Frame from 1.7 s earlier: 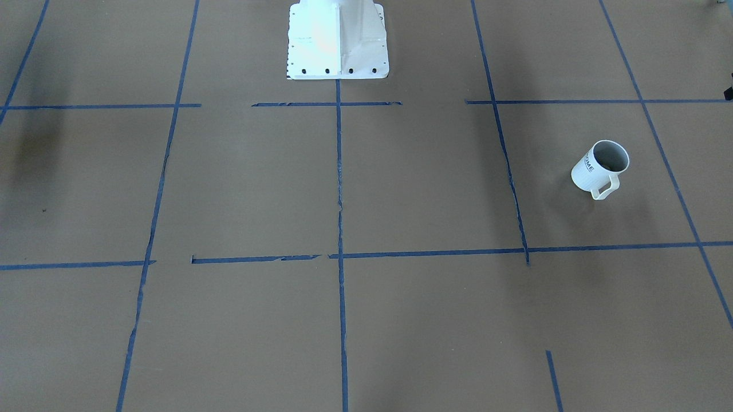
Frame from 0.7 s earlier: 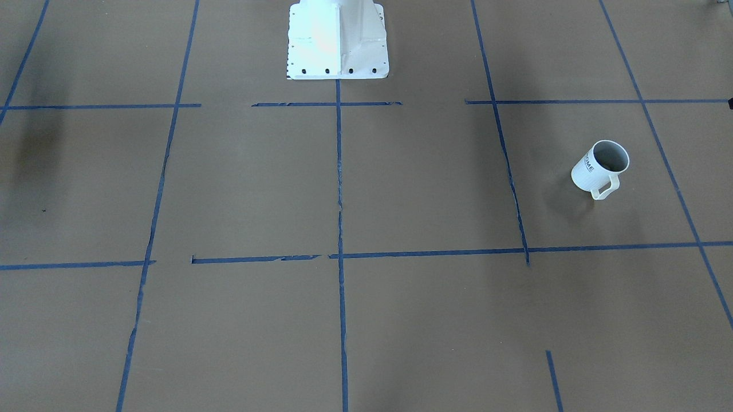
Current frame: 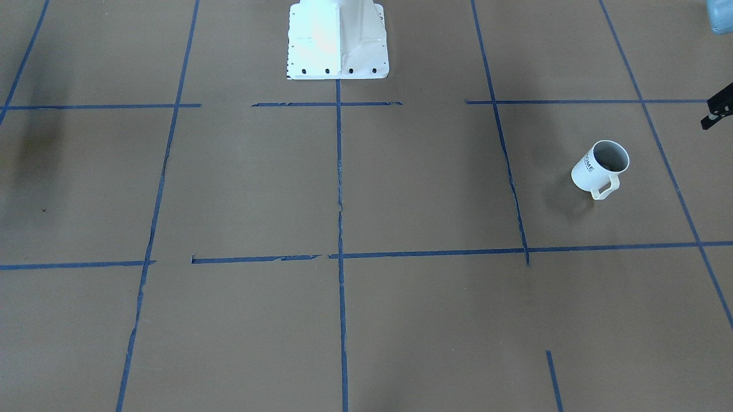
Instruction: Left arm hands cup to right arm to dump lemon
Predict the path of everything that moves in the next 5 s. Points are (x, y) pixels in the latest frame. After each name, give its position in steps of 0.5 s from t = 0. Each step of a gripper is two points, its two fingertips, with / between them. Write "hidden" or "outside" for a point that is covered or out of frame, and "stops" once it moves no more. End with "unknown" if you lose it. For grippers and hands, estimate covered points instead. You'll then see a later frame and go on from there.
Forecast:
white mug: (600, 168) (600, 168) (600, 168) (600, 168) (600, 168) (600, 168) (599, 166) (591, 156) (564, 162) (522, 162) (478, 164)
robot's left gripper: outside/(706, 128) (685, 148)/(643, 147) (657, 151)/(617, 151) (647, 156)/(610, 158) (640, 161)/(610, 164) (630, 162)/(614, 163) (622, 159)/(621, 159) (615, 146)/(613, 146) (585, 151)/(584, 151) (542, 153)/(540, 154) (495, 156)/(493, 157)
robot's right gripper: outside outside outside outside outside outside outside outside outside (37, 196)/outside (173, 182)/(137, 222)

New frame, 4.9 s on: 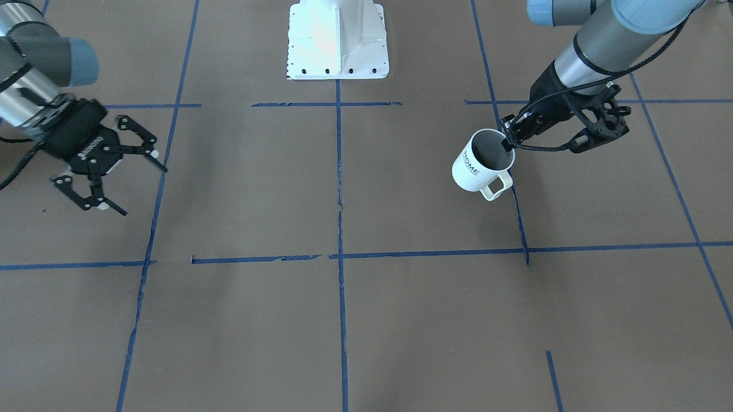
white mug: (483, 162) (450, 169) (418, 169) (387, 154) (356, 139) (341, 135) stops
robot's left gripper: (499, 154)/(498, 154) (467, 166)/(466, 167) (424, 160)/(423, 161) (382, 139)/(381, 140) (355, 123)/(353, 124) (343, 119)/(342, 119) (338, 122)/(337, 123) (337, 123)/(335, 124) (336, 120)/(335, 120) (336, 118)/(335, 118) (348, 115)/(328, 123)
robot's right gripper: (150, 186)/(112, 226) (294, 149)/(261, 183) (336, 132)/(302, 162) (337, 135)/(303, 164) (337, 135)/(304, 163) (337, 135)/(303, 164) (337, 135)/(303, 164) (337, 135)/(303, 164) (337, 135)/(303, 164) (338, 135)/(305, 163) (347, 127)/(319, 153)

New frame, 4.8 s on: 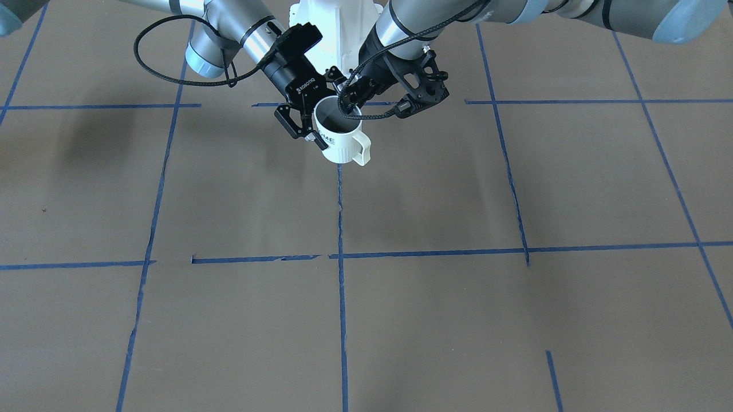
white mug: (340, 130) (337, 135) (333, 139) (300, 159) (233, 194) (149, 174) (65, 155) (2, 140) hidden hidden hidden
yellow lemon: hidden hidden hidden (300, 166) (240, 201) hidden hidden hidden hidden hidden hidden
robot's left gripper: (338, 117)/(333, 119) (371, 109)/(334, 125) (445, 132)/(407, 149) (531, 170)/(489, 176) (637, 176)/(591, 171) (671, 175)/(624, 166) stops
robot's right gripper: (345, 130)/(315, 157) (346, 128)/(318, 153) (343, 133)/(314, 159) (319, 159)/(284, 184) (239, 206)/(196, 227) (125, 181)/(78, 199) (30, 148)/outside outside outside outside outside

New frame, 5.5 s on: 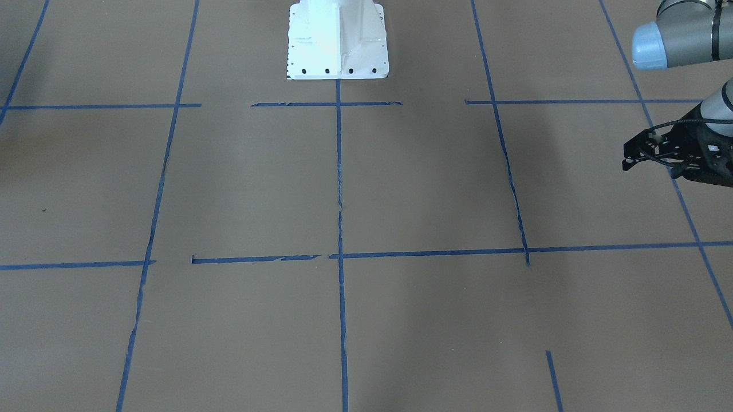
robot's left gripper: (669, 178)/(622, 171) (669, 179)/(622, 172) (669, 179)/(622, 172) (668, 180)/(621, 173) (668, 181)/(621, 174) (667, 181)/(620, 174) (666, 181)/(619, 175) (665, 180)/(618, 174) (651, 181)/(604, 173) (619, 184)/(573, 178) (575, 178)/(531, 178)
robot's right gripper: outside outside outside outside outside outside outside outside outside (11, 213)/outside (151, 242)/(106, 267)

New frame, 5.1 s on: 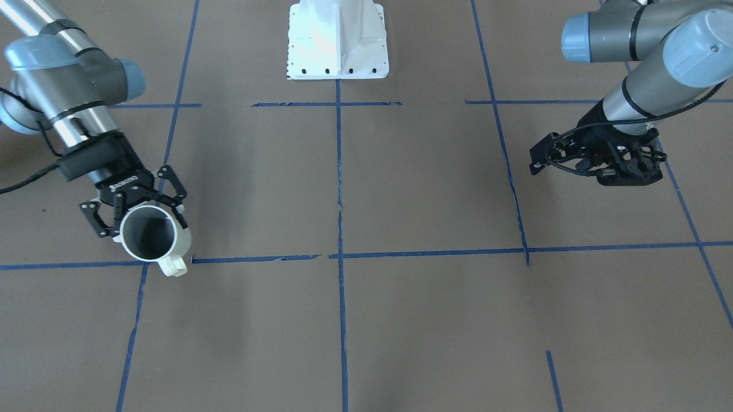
white mug: (155, 236) (254, 219) (325, 206) (332, 203) (340, 200) stops
robot's left gripper: (570, 177)/(526, 178) (528, 176)/(485, 183) (465, 173)/(420, 184) (415, 173)/(368, 183) (386, 190)/(343, 202) (376, 198)/(338, 209) (369, 198)/(339, 207) (364, 201)/(342, 207) (358, 201)/(345, 205) (355, 200)/(345, 203) (351, 202)/(349, 202)
robot's right gripper: (168, 243)/(124, 266) (290, 225)/(250, 240) (337, 213)/(299, 225) (346, 207)/(308, 220) stops

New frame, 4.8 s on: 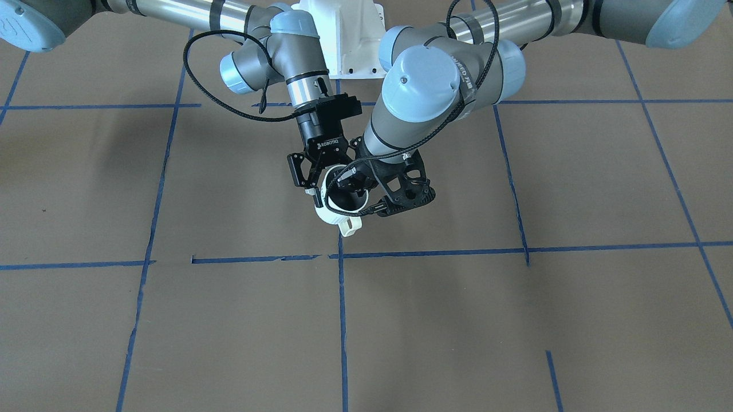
white mug: (341, 199) (343, 200) (357, 208) (399, 228) (441, 248) (496, 230) (555, 201) (614, 172) (628, 167) (621, 171) (611, 171)
robot's left gripper: (351, 201)/(349, 202) (351, 202)/(349, 202) (355, 206)/(353, 207) (379, 237)/(377, 238) (441, 256)/(439, 257) (524, 220)/(522, 221) (608, 186)/(606, 186) (654, 163)/(652, 163) (657, 164)/(656, 164) (637, 169)/(636, 169) (625, 168)/(624, 168)
robot's right gripper: (347, 205)/(310, 218) (349, 202)/(306, 216) (347, 202)/(305, 217) (347, 200)/(306, 215) (352, 196)/(309, 213) (333, 221)/(291, 243) (260, 244)/(211, 269) (138, 252)/(85, 278) (37, 246)/outside outside outside

